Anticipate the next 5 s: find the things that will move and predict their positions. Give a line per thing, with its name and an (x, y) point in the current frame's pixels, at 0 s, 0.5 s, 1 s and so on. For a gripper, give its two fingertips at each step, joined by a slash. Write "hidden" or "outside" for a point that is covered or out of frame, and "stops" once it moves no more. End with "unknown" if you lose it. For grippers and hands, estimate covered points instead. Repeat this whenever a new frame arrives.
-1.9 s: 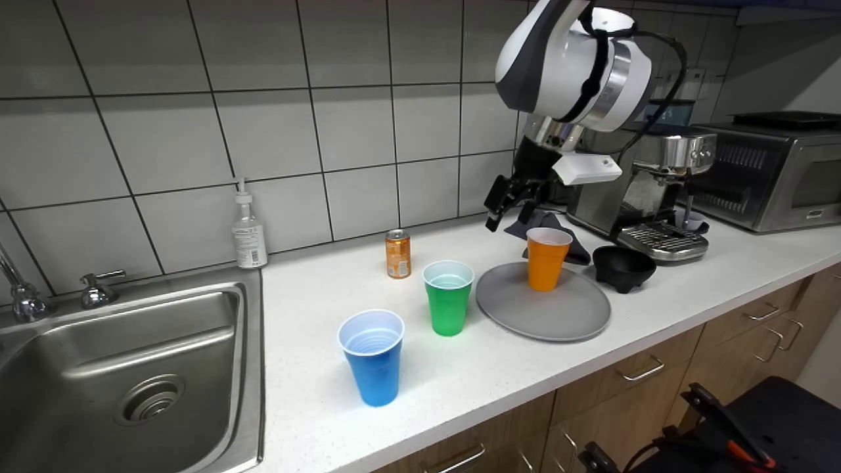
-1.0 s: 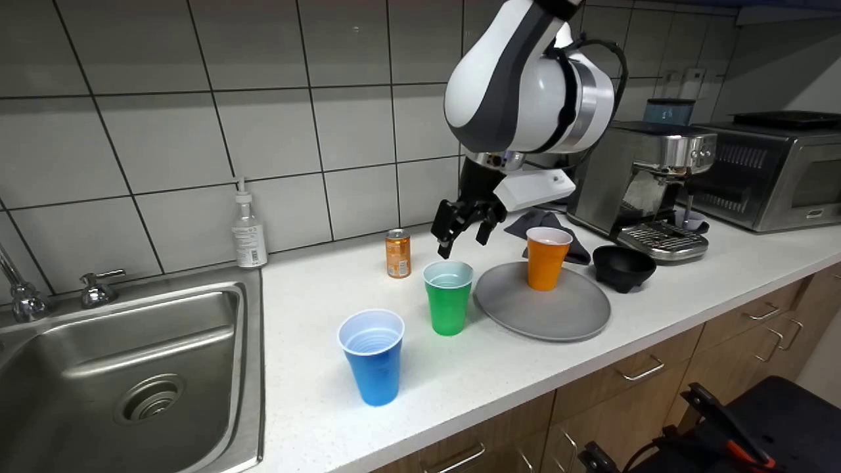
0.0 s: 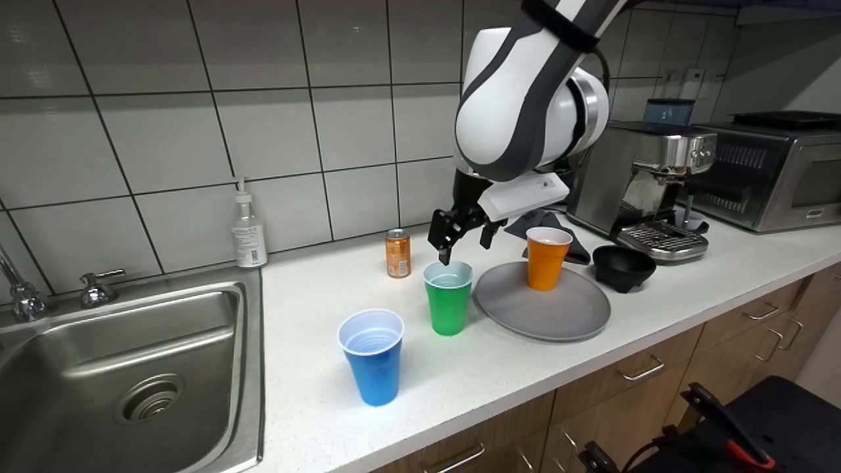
green plastic cup: (448, 297) (448, 297) (448, 297) (448, 297) (446, 295) (444, 292) (440, 286) (440, 275) (454, 268) (476, 267) (498, 266)
gripper: (481, 246)/(446, 262) (475, 250)/(439, 266) (481, 256)/(445, 271) (483, 262)/(447, 278) (473, 268)/(451, 278) (460, 271)/(458, 272) (456, 266)/(454, 267) (457, 255)/(455, 255) (471, 247)/(468, 248) (493, 248)/(491, 249) (519, 246)/(517, 246)

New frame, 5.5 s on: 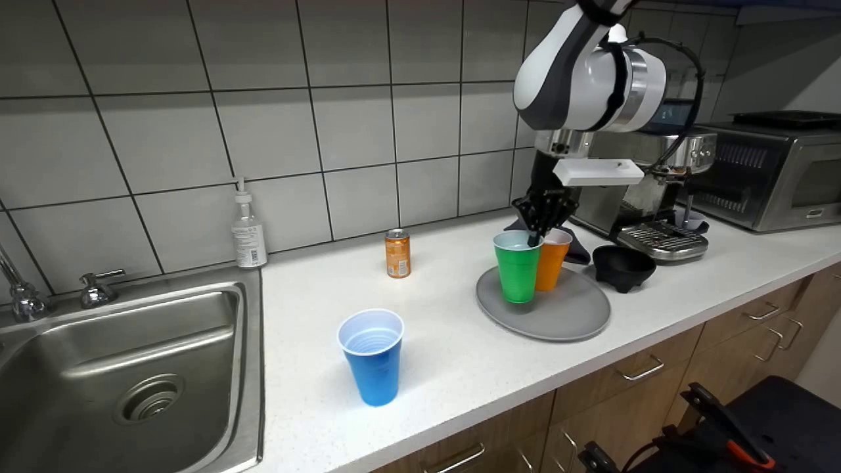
green plastic cup: (518, 265) (529, 269) (542, 272) (554, 275) (562, 278) (569, 280) (577, 282) stops
gripper: (536, 247)/(533, 247) (547, 249)/(545, 249) (561, 252)/(559, 253) (574, 256)/(572, 257) (583, 259)/(581, 259) (584, 260)/(582, 261) (590, 260)/(580, 262) (602, 253)/(572, 260) (608, 244)/(571, 252) (598, 236)/(560, 244) (557, 238)/(520, 249)

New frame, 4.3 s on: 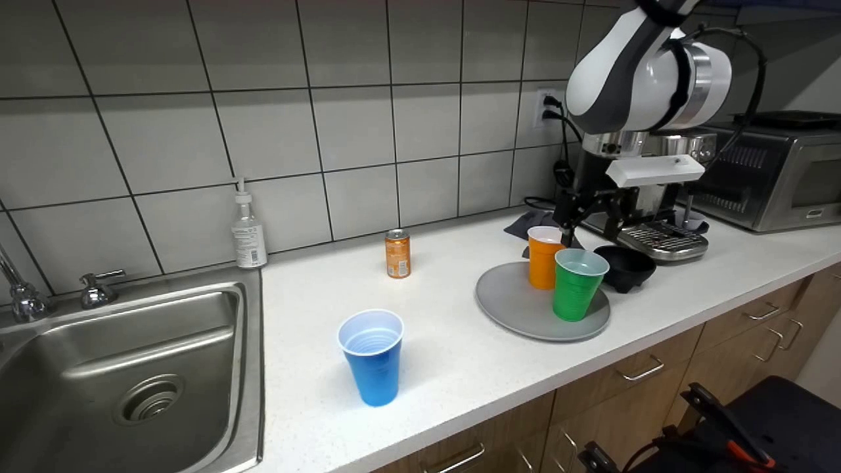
gripper: (606, 238)/(568, 246) (572, 236)/(535, 246) (528, 244)/(491, 257) (488, 249)/(452, 268) (454, 253)/(421, 277) (423, 259)/(391, 287) (395, 265)/(362, 296) (376, 283)/(341, 320) (376, 304)/(342, 345) (378, 320)/(345, 364) (378, 333)/(346, 378)

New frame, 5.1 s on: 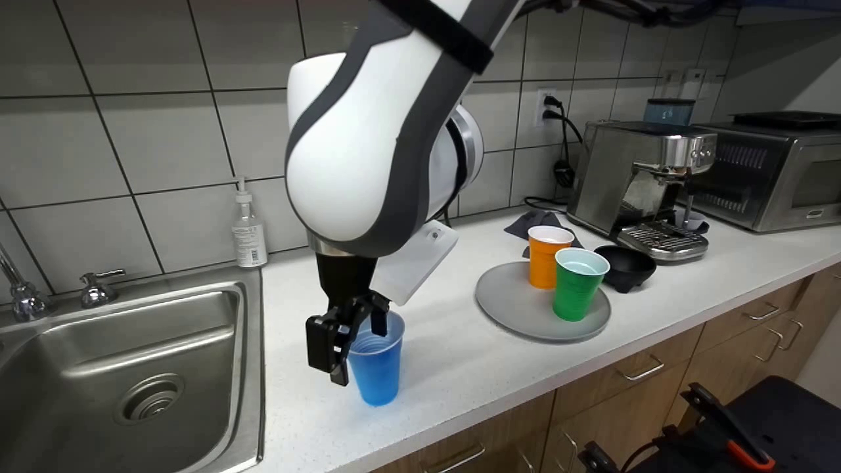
blue plastic cup: (373, 356) (373, 356) (374, 352) (375, 351) (378, 335) (392, 305) (413, 290) (434, 275) (455, 263) (476, 259) (495, 255)
gripper: (376, 334)/(343, 379) (366, 343)/(341, 376) (357, 357)/(352, 364) (356, 352)/(355, 354) (357, 334)/(355, 335) (374, 301)/(372, 302) (395, 279)/(393, 280) (417, 265)/(416, 266) (436, 259)/(435, 260) (456, 253)/(455, 254) (477, 247)/(475, 248)

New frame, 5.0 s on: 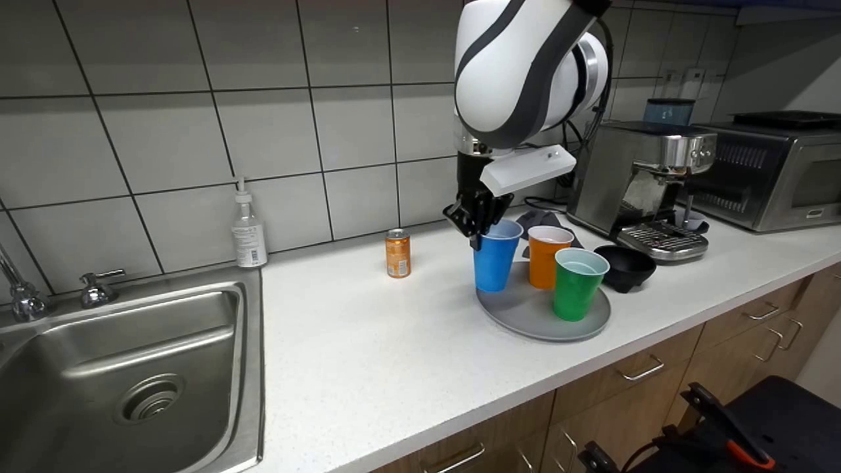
blue plastic cup: (495, 255) (509, 254) (515, 256) (512, 260) (508, 263) (505, 265) (503, 267) (503, 271) stops
gripper: (477, 247)/(475, 248) (491, 246)/(489, 247) (496, 249)/(494, 250) (495, 255)/(494, 255) (491, 257)/(489, 258) (488, 258)/(486, 259) (486, 260)/(485, 260) (487, 263)/(485, 264) (495, 258)/(478, 267) (501, 243)/(466, 260) (500, 228)/(464, 244)

